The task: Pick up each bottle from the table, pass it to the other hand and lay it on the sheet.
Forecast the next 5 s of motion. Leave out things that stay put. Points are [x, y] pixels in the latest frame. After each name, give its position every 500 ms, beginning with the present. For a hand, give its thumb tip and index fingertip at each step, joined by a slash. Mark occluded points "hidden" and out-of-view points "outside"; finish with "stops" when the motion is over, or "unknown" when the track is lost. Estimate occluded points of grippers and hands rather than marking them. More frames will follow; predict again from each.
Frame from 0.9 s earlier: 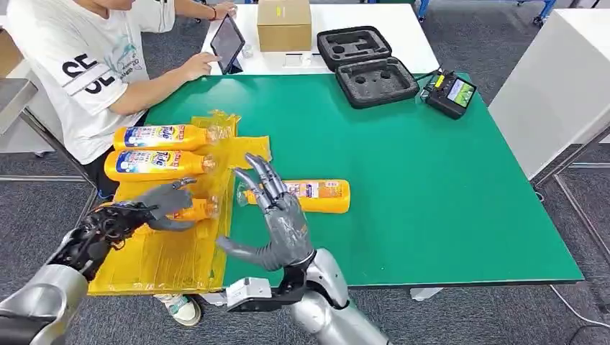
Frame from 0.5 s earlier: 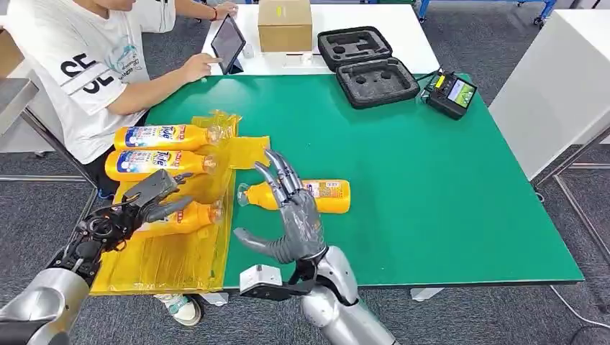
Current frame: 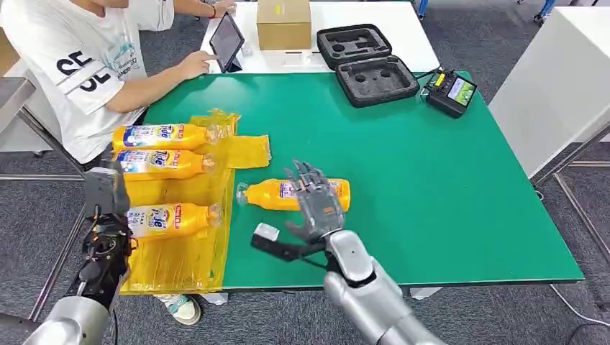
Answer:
orange detergent bottle: [296, 194] [296, 194] [296, 194] [296, 194] [297, 193] [289, 200] [278, 132] [297, 130] [273, 163] [240, 179] [218, 196]
orange detergent bottle: [157, 219] [157, 219] [157, 219] [157, 219] [157, 219] [157, 219] [157, 219] [157, 219] [157, 219] [157, 219] [150, 192]
left robot hand: [120, 172]/[110, 152] [108, 164]/[70, 115] [100, 150]/[75, 111] [127, 143]/[80, 112] [152, 149]/[91, 116] [156, 152]/[97, 120] [138, 177]/[86, 158] [153, 194]/[115, 171] [216, 206]/[193, 167] [241, 208]/[210, 170] [242, 214]/[222, 165]
right robot hand: [287, 224]/[286, 171] [319, 212]/[330, 169] [316, 209]/[320, 170] [317, 209]/[314, 172] [319, 210]/[319, 178] [317, 215]/[315, 185] [299, 183]/[314, 134] [301, 182]/[327, 143] [277, 213]/[302, 172] [257, 228]/[274, 183] [243, 245]/[251, 199]
human hand on the left: [209, 66]/[218, 57] [212, 65]/[224, 53] [212, 65]/[223, 54] [212, 64]/[223, 52] [210, 67]/[218, 61] [207, 66]/[214, 60] [154, 19]/[149, 0] [120, 24]/[109, 0] [122, 70]/[128, 71] [132, 202]/[126, 229] [125, 172]/[119, 194]

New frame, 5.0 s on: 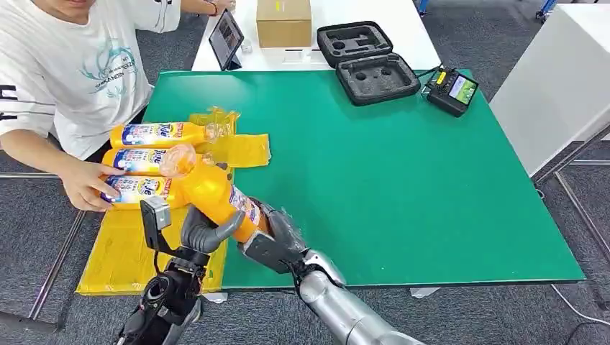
orange detergent bottle: [218, 196] [215, 209] [211, 213] [188, 199] [134, 192] [168, 206] [166, 226] [169, 228] [162, 231] [156, 228] [157, 226]
left robot hand: [242, 214]/[222, 165] [240, 222]/[226, 175] [239, 223]/[223, 183] [221, 205]/[190, 179] [171, 193]/[108, 179] [164, 225]/[157, 182] [163, 246]/[179, 204] [166, 248]/[183, 206] [164, 250]/[183, 214] [162, 250]/[176, 213] [173, 250]/[185, 206]
right robot hand: [243, 245]/[251, 199] [238, 252]/[243, 207] [234, 255]/[234, 207] [227, 248]/[235, 186] [254, 225]/[281, 146] [298, 223]/[331, 137] [218, 232]/[253, 141] [201, 232]/[228, 144] [191, 239]/[210, 151] stops
human hand on the left: [125, 172]/[119, 194] [110, 189]/[107, 211] outside outside outside outside outside outside [136, 113]/[142, 118] [212, 69]/[223, 56] [216, 70]/[227, 59]

